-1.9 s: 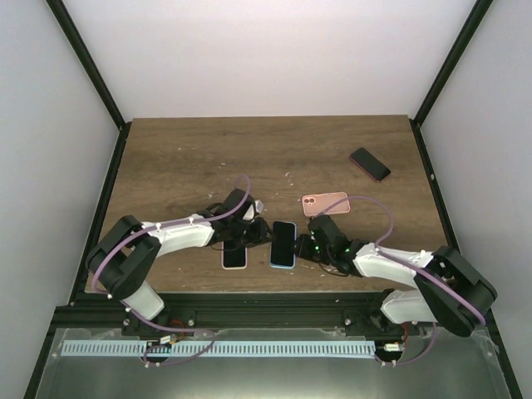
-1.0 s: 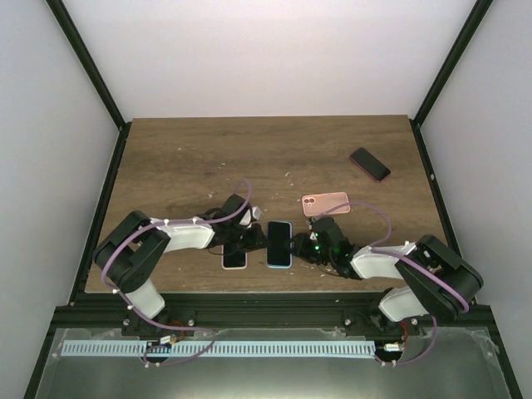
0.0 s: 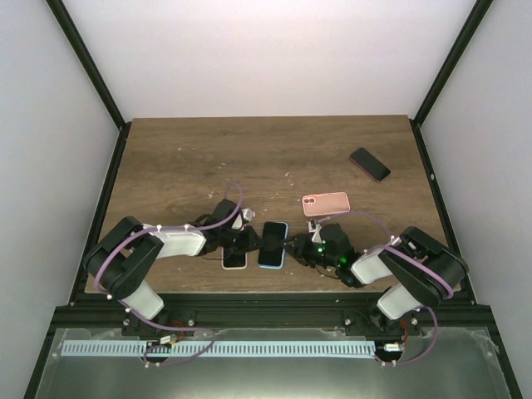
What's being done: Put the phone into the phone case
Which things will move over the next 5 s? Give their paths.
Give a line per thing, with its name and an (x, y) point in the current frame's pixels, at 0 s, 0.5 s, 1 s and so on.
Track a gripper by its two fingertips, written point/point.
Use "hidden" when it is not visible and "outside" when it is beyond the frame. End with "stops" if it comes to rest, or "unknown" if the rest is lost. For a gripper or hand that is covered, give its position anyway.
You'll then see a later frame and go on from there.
purple-edged phone: (273, 244) (270, 243) (268, 243) (267, 242) (269, 239) (264, 227) (258, 231) (252, 234) (252, 230) (254, 222) (253, 219)
light blue phone case: (273, 245) (271, 244) (269, 243) (268, 242) (269, 240) (264, 228) (259, 232) (252, 234) (252, 231) (254, 223) (253, 219)
robot's left gripper: (261, 247)/(264, 246) (259, 246)/(262, 245) (257, 245)/(260, 244) (256, 245)/(260, 244) (256, 243)/(265, 241) (233, 212)/(242, 207) (241, 216)/(241, 214) (241, 213)/(240, 213) (241, 215)/(241, 214) (240, 221)/(240, 219) (240, 223)/(240, 222)
robot's right gripper: (279, 244)/(284, 249) (277, 243)/(281, 249) (274, 240)/(278, 245) (269, 243)/(272, 247) (273, 244)/(274, 244) (269, 231)/(270, 231) (265, 236)/(265, 236) (261, 237)/(260, 237) (260, 238)/(259, 238) (262, 225)/(262, 225) (259, 224)/(259, 224)

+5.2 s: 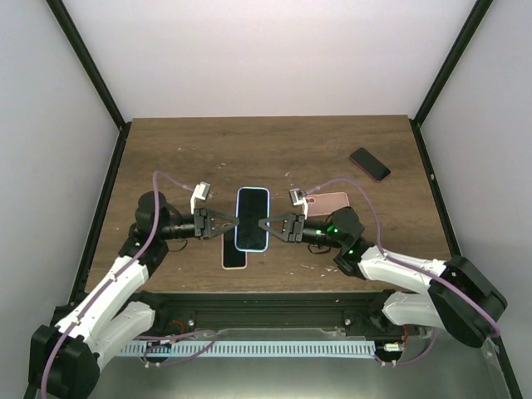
purple-edged phone: (252, 219) (253, 216) (254, 213) (255, 210) (252, 218) (251, 219) (252, 213) (254, 210) (257, 207) stops
light blue phone case: (252, 219) (253, 217) (254, 213) (255, 211) (252, 218) (251, 219) (252, 214) (254, 210) (257, 207) stops
robot's left gripper: (240, 223)/(240, 223) (239, 227)/(241, 224) (240, 233)/(241, 229) (241, 234)/(241, 233) (239, 232)/(242, 229) (244, 226)/(244, 225) (245, 216)/(245, 216) (245, 217)/(247, 216) (243, 227)/(246, 223) (247, 228)/(247, 227) (242, 231)/(248, 227)

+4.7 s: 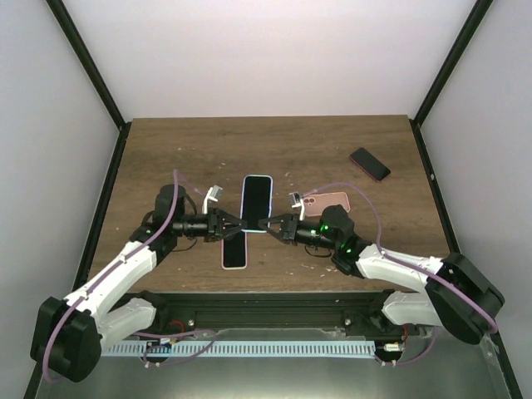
purple-edged phone: (256, 204) (263, 210) (267, 233) (267, 243) (266, 244) (258, 230) (257, 233) (258, 233) (264, 235) (269, 245) (271, 247)
light blue phone case: (256, 204) (263, 210) (267, 233) (267, 243) (266, 244) (258, 230) (257, 233) (258, 233) (264, 235) (269, 245) (271, 247)
robot's left gripper: (246, 227)/(247, 226) (234, 227)/(248, 220) (219, 220)/(240, 218) (214, 223)/(235, 223) (223, 228)/(238, 226) (238, 220)/(246, 216) (244, 215)/(245, 214) (239, 216)/(244, 214) (220, 215)/(239, 214) (213, 213)/(234, 214) (212, 215)/(234, 216)
robot's right gripper: (259, 224)/(259, 225) (264, 230)/(265, 231) (269, 250)/(271, 251) (270, 260)/(272, 261) (270, 260)/(271, 261) (266, 251)/(267, 251) (265, 255)/(266, 255) (264, 255)/(264, 255) (270, 254)/(271, 254) (272, 263)/(273, 264) (271, 262)/(278, 266)

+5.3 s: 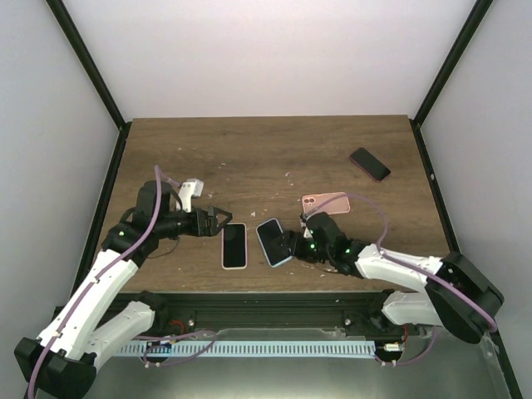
pink phone case: (326, 204) (326, 204) (326, 204) (326, 204) (326, 204) (326, 204) (326, 204) (326, 204) (324, 206) (316, 213) (308, 220)
red-edged black phone: (370, 164) (370, 164) (370, 164) (370, 164) (370, 164) (369, 165) (364, 167) (361, 168) (354, 177) (339, 188) (327, 194)
robot's left gripper: (210, 214)/(232, 217) (208, 213)/(231, 218) (206, 212)/(229, 218) (205, 212)/(228, 218) (206, 212)/(229, 218) (207, 213)/(230, 217) (205, 213)/(229, 217) (201, 212)/(225, 216) (217, 213)/(233, 211) (233, 213)/(246, 210) (240, 215)/(252, 212)
robot's right gripper: (273, 243)/(290, 249) (281, 219)/(301, 224) (310, 176)/(335, 181) (347, 160)/(373, 167) (354, 148)/(380, 151) (356, 155)/(380, 159) (351, 170)/(372, 174) (348, 171)/(371, 173) (348, 175)/(367, 178) (326, 195)/(346, 197) (315, 213)/(333, 214)

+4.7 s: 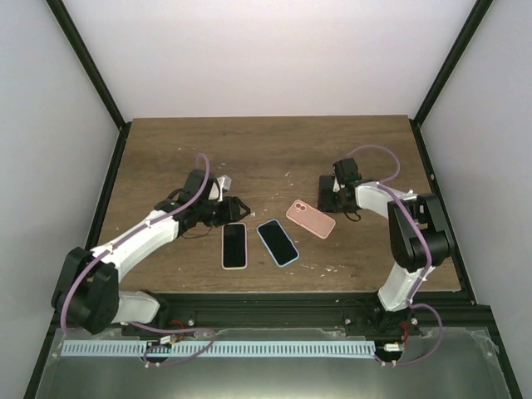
pink phone case: (311, 219) (306, 221) (301, 226) (299, 227) (298, 227) (298, 227) (298, 227) (298, 227) (300, 226) (305, 223) (312, 219)
red-edged black phone: (329, 194) (326, 195) (325, 195) (325, 195) (325, 195) (326, 195) (328, 195) (331, 200) (332, 211) (328, 218) (319, 216)
robot's left gripper: (238, 215)/(250, 212) (245, 216)/(256, 213) (266, 221)/(275, 217) (281, 224)/(290, 221) (275, 224)/(286, 221) (269, 236)/(281, 233) (265, 235)/(277, 233) (275, 215)/(289, 214) (276, 216)/(289, 214) (285, 211)/(297, 208) (284, 206)/(295, 200)
robot's right gripper: (320, 206)/(338, 208) (314, 213)/(336, 215) (313, 224)/(329, 226) (300, 230)/(313, 232) (307, 209)/(333, 214) (314, 193)/(341, 199) (316, 192)/(338, 197) (321, 199)/(342, 202) (322, 213)/(343, 217) (315, 215)/(336, 218) (307, 219)/(328, 218)

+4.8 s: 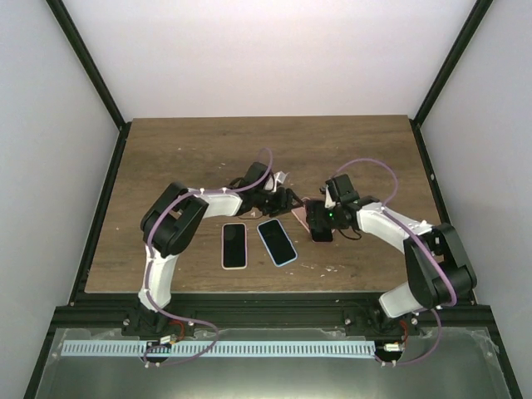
red-edged black phone: (320, 220) (316, 209) (311, 207) (311, 211) (311, 218) (311, 221) stops
robot's left gripper: (290, 209)/(302, 204) (272, 198)/(283, 192) (267, 199)/(278, 192) (266, 200)/(277, 193) (266, 200)/(277, 193) (269, 197)/(279, 191) (284, 194)/(292, 190) (290, 200)/(298, 197) (296, 202)/(300, 201) (296, 205)/(298, 205) (291, 206)/(298, 205)
robot's right gripper: (307, 220)/(327, 221) (304, 209)/(324, 204) (299, 212)/(316, 201) (298, 216)/(315, 205) (299, 224)/(316, 213) (296, 227)/(320, 218) (315, 219)/(338, 232) (320, 236)/(332, 250) (318, 236)/(326, 246) (319, 237)/(324, 244) (320, 238)/(327, 248)

